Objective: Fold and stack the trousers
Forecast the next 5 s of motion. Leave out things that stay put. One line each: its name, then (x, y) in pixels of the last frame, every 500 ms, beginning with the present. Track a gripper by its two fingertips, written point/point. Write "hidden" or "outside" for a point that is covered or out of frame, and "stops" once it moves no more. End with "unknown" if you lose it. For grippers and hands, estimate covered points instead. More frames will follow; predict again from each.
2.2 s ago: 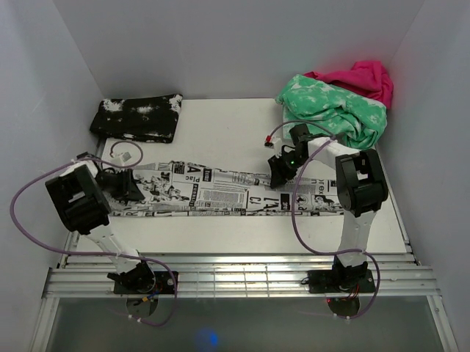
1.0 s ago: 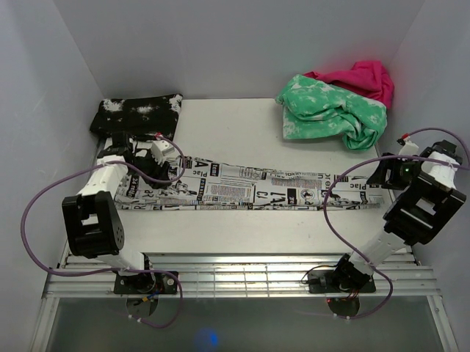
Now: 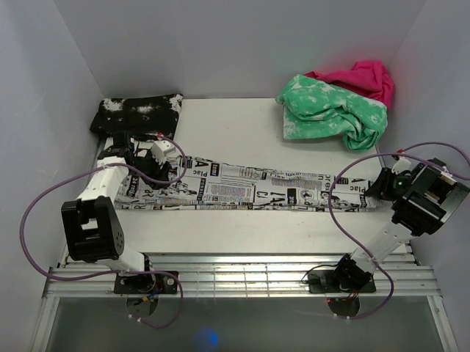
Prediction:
newspaper-print trousers: (239, 186) (243, 184) (234, 183) (213, 182) (204, 183) (200, 184) stops
robot's left gripper: (163, 175)/(170, 184) (163, 177)/(171, 185) (161, 173)/(176, 183) (144, 176)/(159, 179) (149, 190)/(164, 190) (149, 190)/(164, 190) (152, 186)/(165, 188) (187, 160)/(196, 168) (188, 175)/(201, 175) (199, 184)/(207, 183) (212, 186)/(213, 186)
robot's right gripper: (365, 194)/(369, 196) (373, 177)/(373, 177) (336, 161)/(336, 161) (269, 152)/(270, 152) (229, 164)/(229, 164) (215, 174)/(215, 174) (203, 176)/(212, 179) (275, 150)/(283, 152) (286, 181)/(297, 186) (275, 183)/(284, 189) (273, 184)/(280, 189)

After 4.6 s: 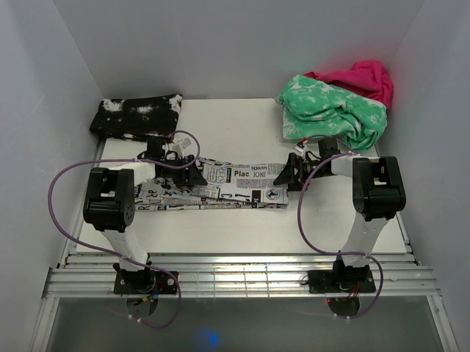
newspaper-print trousers: (198, 185) (198, 185) (203, 185) (242, 181) (240, 179) (225, 181) (221, 181) (216, 183) (212, 183) stops
robot's left gripper: (199, 184)/(207, 183) (212, 187)/(213, 187) (186, 183)/(197, 180) (163, 188)/(175, 185) (160, 191)/(171, 188) (170, 193)/(172, 192) (172, 194)/(174, 193) (174, 194)/(175, 193) stops
robot's right gripper: (274, 183)/(283, 189) (274, 184)/(280, 189) (285, 188)/(285, 188) (321, 177)/(322, 177) (319, 160)/(319, 160) (281, 152)/(281, 152) (230, 154)/(230, 155) (199, 171)/(199, 171) (184, 176)/(184, 176) (179, 178)/(179, 178) (175, 184)/(175, 184)

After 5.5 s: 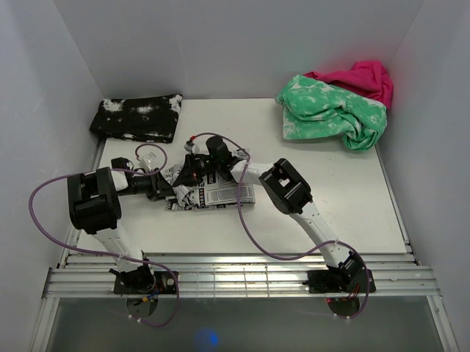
robot's left gripper: (175, 195)/(179, 192) (147, 191)/(163, 184) (145, 171)/(160, 169) (178, 174)/(188, 173) (170, 175)/(177, 169) (141, 170)/(151, 165) (102, 145)/(122, 141) (118, 168)/(133, 162) (142, 189)/(151, 179) (158, 193)/(165, 180) (161, 192)/(171, 179)
robot's right gripper: (173, 186)/(173, 186) (169, 179)/(173, 185) (173, 159)/(174, 163) (236, 148)/(237, 149) (233, 179)/(235, 180) (226, 168)/(232, 164) (185, 210)/(184, 194) (182, 199)/(182, 199) (186, 192)/(186, 192) (186, 189)/(186, 188) (185, 186)/(185, 186)

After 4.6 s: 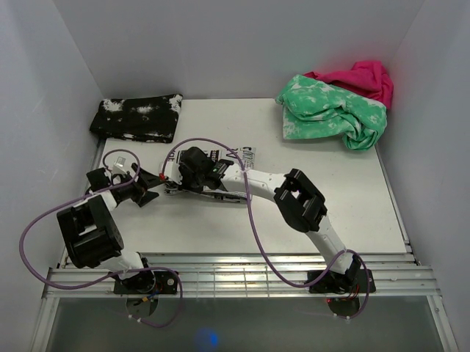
newspaper-print trousers: (210, 174) (210, 174) (210, 174) (209, 174) (208, 176) (210, 177) (215, 151) (206, 119) (173, 96) (163, 99) (156, 102)
robot's left gripper: (158, 193)/(165, 180) (161, 192)/(171, 179) (167, 191)/(173, 177) (171, 190)/(174, 175) (172, 184)/(174, 173) (178, 177)/(179, 173) (190, 134)/(192, 134) (182, 101)/(184, 101) (158, 79)/(160, 79) (147, 80)/(150, 80) (137, 76)/(139, 76)
robot's right gripper: (186, 189)/(186, 188) (185, 186)/(185, 186) (184, 183)/(184, 182) (184, 186)/(184, 186) (182, 188)/(182, 188) (183, 188)/(183, 188) (221, 154)/(234, 138) (251, 158)/(266, 146) stops

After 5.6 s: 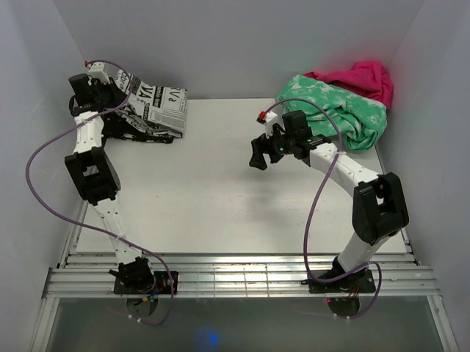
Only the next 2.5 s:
newspaper-print trousers: (148, 107) (143, 110) (141, 110) stops
robot's left gripper: (125, 95)/(127, 95) (114, 107)/(117, 107) (110, 107)/(112, 107) (93, 107)/(110, 107) (82, 88)/(105, 89) (123, 107)/(142, 108)
robot's right gripper: (250, 164)/(263, 152) (249, 165)/(262, 154) (249, 168)/(262, 157) (250, 169)/(263, 158) (252, 166)/(265, 154) (272, 162)/(287, 151)

